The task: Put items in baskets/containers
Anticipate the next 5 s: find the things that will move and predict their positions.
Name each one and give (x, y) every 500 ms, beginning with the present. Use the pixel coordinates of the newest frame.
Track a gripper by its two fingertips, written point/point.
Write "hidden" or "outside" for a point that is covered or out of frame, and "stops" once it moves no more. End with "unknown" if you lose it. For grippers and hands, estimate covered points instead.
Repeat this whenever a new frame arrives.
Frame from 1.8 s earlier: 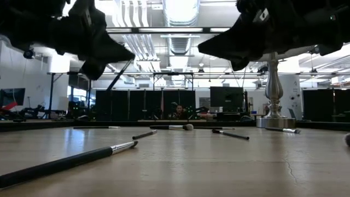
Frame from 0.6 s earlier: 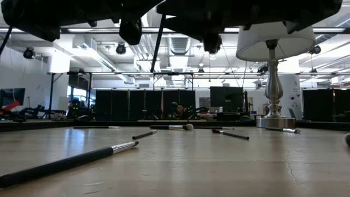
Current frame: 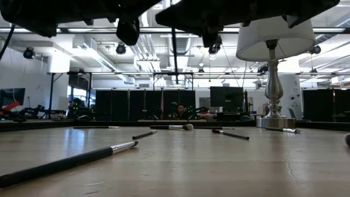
robot's left gripper: outside (139, 6)/(136, 1) (136, 15)/(134, 12) (136, 18)/(134, 14) (135, 20)/(134, 17) (135, 20)/(134, 17) (133, 45)/(132, 43) (130, 67)/(129, 66) (125, 73)/(125, 73) (122, 79)/(122, 79) (122, 79)/(122, 79)
robot's right gripper: (158, 18)/(158, 19) outside outside outside outside outside outside (296, 32)/(296, 32) (246, 80)/(246, 80) (233, 104)/(235, 104) (234, 109)/(237, 110)

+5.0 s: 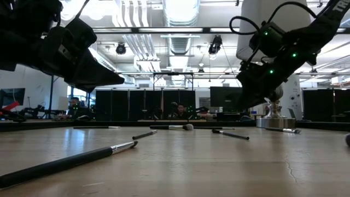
thin fine-tipped makeup brush: (213, 128) (212, 127) (212, 126) (204, 122) (184, 115) (162, 115) (153, 115) (151, 106) (148, 80) (145, 58) (144, 55)
thick fluffy powder brush: (172, 127) (172, 127) (172, 127) (168, 127) (161, 127) stops
black and silver eyeshadow brush: (145, 135) (145, 135) (145, 135) (145, 135) (142, 135) (129, 134) (124, 134) stops
robot's left gripper: (122, 79)/(122, 79) (122, 80)/(122, 80) (122, 80)/(122, 80) (129, 86)/(128, 86) (152, 87)/(152, 87) (168, 105)/(169, 108) (157, 122)/(157, 126) (155, 120)/(155, 120) (148, 100)/(148, 100) (153, 67)/(153, 67) (156, 63)/(155, 63)
robot's right gripper: (234, 109)/(237, 110) (229, 127)/(234, 126) (230, 131)/(231, 131) (224, 114)/(224, 114) (208, 96)/(208, 96) (184, 101)/(184, 101) (181, 93)/(181, 93) (183, 86)/(183, 86) (207, 54)/(208, 55) (201, 37)/(201, 41) (165, 24)/(170, 35)

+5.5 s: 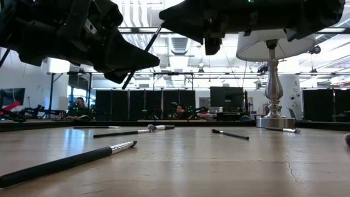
thin fine-tipped makeup brush: (144, 55) (143, 55) (170, 50) hidden hidden hidden hidden hidden hidden hidden hidden
robot's left gripper: (156, 62)/(156, 62) (156, 62)/(156, 61) (155, 64)/(154, 60) (154, 64)/(152, 60) (154, 65)/(152, 61) (153, 66)/(152, 62) (153, 67)/(151, 64) (154, 66)/(153, 64) (152, 69)/(152, 69) (150, 76)/(150, 76) (131, 95)/(131, 94)
robot's right gripper: (160, 17)/(163, 24) (155, 19)/(155, 19) (176, 17)/(176, 17) outside outside outside outside outside outside (230, 17)/(230, 17) (202, 53)/(202, 53)

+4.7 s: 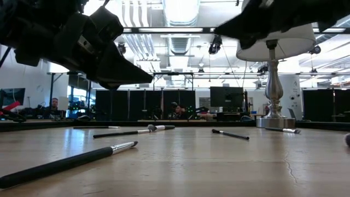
black and silver eyeshadow brush: (124, 134) (124, 134) (124, 134) (124, 134) (119, 133) (113, 133) (108, 135) (103, 136) (96, 137) (90, 138) (85, 138)
robot's left gripper: (149, 78)/(149, 78) (120, 102)/(120, 101) (135, 114)/(138, 115) (140, 121)/(144, 122) (141, 130)/(142, 131) (141, 115)/(141, 115) (133, 101)/(133, 101) (109, 115)/(108, 115) (67, 131)/(64, 132) (59, 129)/(54, 130) (50, 135)/(44, 136)
robot's right gripper: (213, 33)/(213, 33) (200, 59)/(200, 59) (200, 57)/(200, 57) (201, 58)/(201, 58) (201, 58)/(201, 58) (201, 59)/(201, 59) (202, 61)/(202, 61) (202, 61)/(202, 61) (199, 73)/(199, 73) stops

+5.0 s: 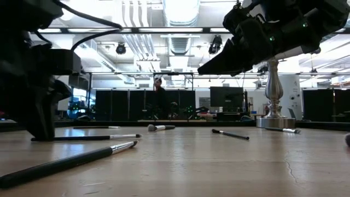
black and silver eyeshadow brush: (85, 138) (81, 139) (81, 139) (85, 139) (89, 140) (92, 140) (95, 139) (94, 140) (88, 143) stops
robot's left gripper: (50, 135)/(44, 136) (45, 131)/(42, 132) (39, 126)/(33, 125) (40, 145)/(34, 148) (39, 160)/(39, 161) (43, 160)/(43, 160) (45, 154)/(44, 155) (59, 115)/(55, 115) (69, 117)/(64, 117) stops
robot's right gripper: (198, 72)/(198, 72) (192, 73)/(192, 73) (187, 75)/(187, 75) (187, 75)/(187, 75) (165, 96)/(165, 97) (143, 137)/(144, 136) (146, 141)/(146, 141) (141, 122)/(141, 122) (151, 126)/(151, 126) (161, 136)/(160, 136) (157, 141)/(157, 140)

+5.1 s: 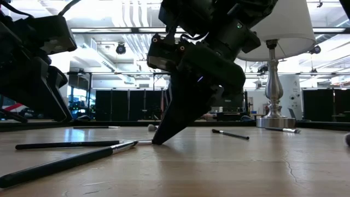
black and silver eyeshadow brush: (87, 144) (87, 144) (68, 125) (57, 111) (62, 130) (60, 142) (59, 145) (61, 144) (64, 143) (66, 143) (69, 142)
robot's left gripper: (69, 116)/(65, 116) (67, 117)/(62, 116) (77, 109)/(72, 107) (75, 110)/(69, 107) (76, 108)/(70, 104) (80, 129)/(74, 127) (72, 137)/(64, 137) (67, 142)/(65, 142) (68, 141)/(68, 141) (75, 138)/(75, 138) (75, 138)/(75, 138)
robot's right gripper: (157, 144)/(156, 144) (155, 142)/(155, 142) (140, 119)/(140, 119) (128, 98)/(128, 98) (130, 101)/(130, 101) (124, 92)/(124, 92) (129, 106)/(129, 106) (132, 127)/(134, 127) (131, 129)/(132, 130) (136, 138)/(138, 138) (138, 136)/(140, 136)

